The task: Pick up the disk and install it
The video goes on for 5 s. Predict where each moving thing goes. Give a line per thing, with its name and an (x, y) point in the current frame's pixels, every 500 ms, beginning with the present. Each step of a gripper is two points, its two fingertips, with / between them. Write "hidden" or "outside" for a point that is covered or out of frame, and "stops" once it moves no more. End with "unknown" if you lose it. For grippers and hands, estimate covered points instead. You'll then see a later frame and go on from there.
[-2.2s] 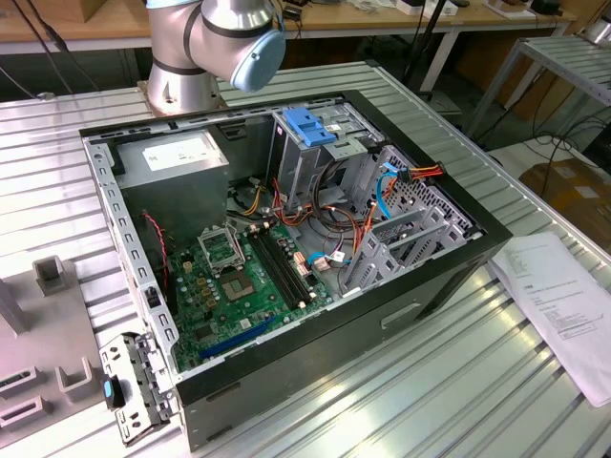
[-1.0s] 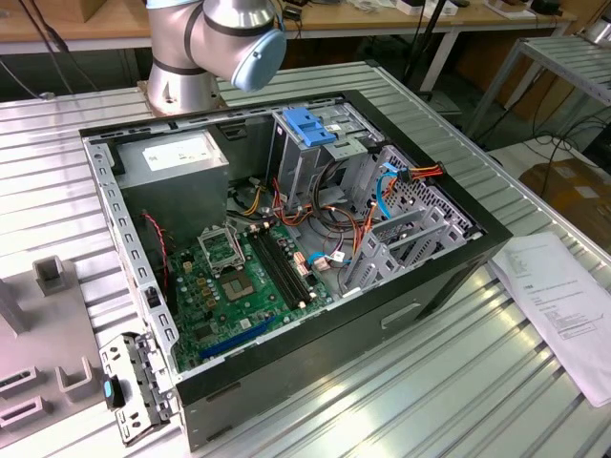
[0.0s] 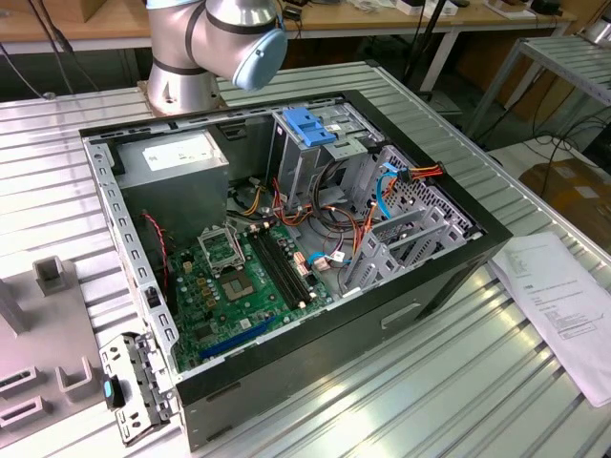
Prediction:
hard disk in blue caddy: hidden hidden hidden hidden (9, 139) (11, 130) (14, 120) (17, 112) (20, 104) (23, 99) (27, 95)

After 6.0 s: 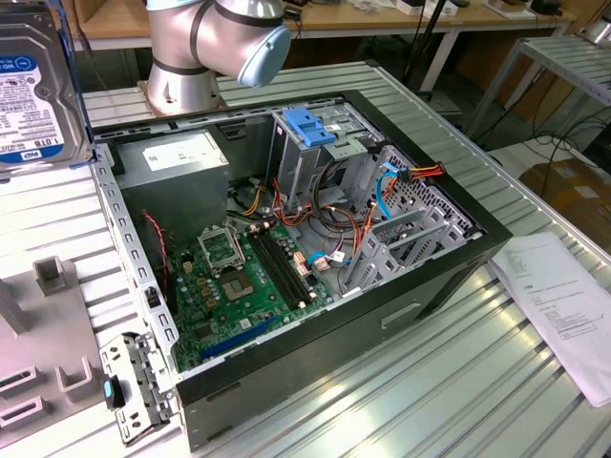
hard disk in blue caddy: (35, 92) (39, 91) (44, 89) (49, 88) (53, 88) (57, 88) (60, 87) (63, 87) (66, 87) (70, 87) (74, 86)
gripper: outside outside outside outside outside outside outside/(2, 82) (2, 63)/(7, 81) (7, 63)/(12, 81) (12, 62)/(17, 80) (18, 62)/(23, 79)

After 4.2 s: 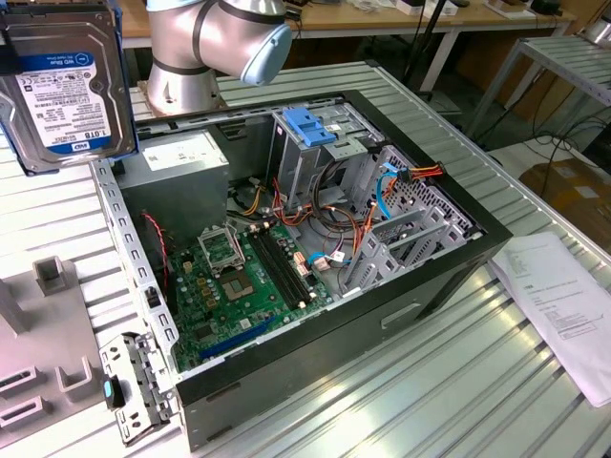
hard disk in blue caddy: (68, 87) (72, 86) (76, 86) (79, 85) (83, 85) (87, 84) (91, 83) (96, 83) (102, 82) (109, 82) (115, 82)
gripper: (9, 63)/(13, 80) (14, 62)/(19, 80) (21, 62)/(26, 79) (26, 61)/(31, 78) (31, 60)/(37, 78) (35, 60)/(41, 77) (40, 60)/(46, 76) (46, 59)/(52, 76) (53, 58)/(59, 75) (59, 58)/(65, 75) (70, 60)/(77, 76)

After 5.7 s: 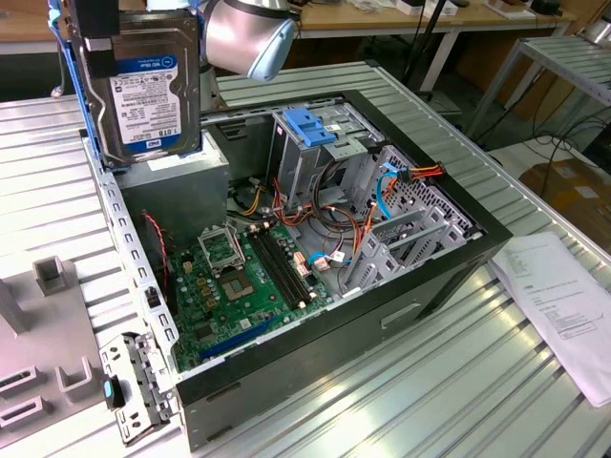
hard disk in blue caddy: (142, 86) (157, 87) (172, 87) (191, 85) (208, 83) (220, 82) (226, 81) (227, 81) (227, 81) (229, 83) (230, 86)
gripper: (100, 63)/(108, 80) (113, 65)/(122, 82) (129, 66)/(139, 82) (154, 64)/(164, 79) (174, 62)/(184, 77) (188, 60)/(199, 75) (191, 60)/(202, 75) (191, 60)/(202, 75) (192, 60)/(203, 75) (193, 62)/(204, 77) (195, 64)/(206, 79)

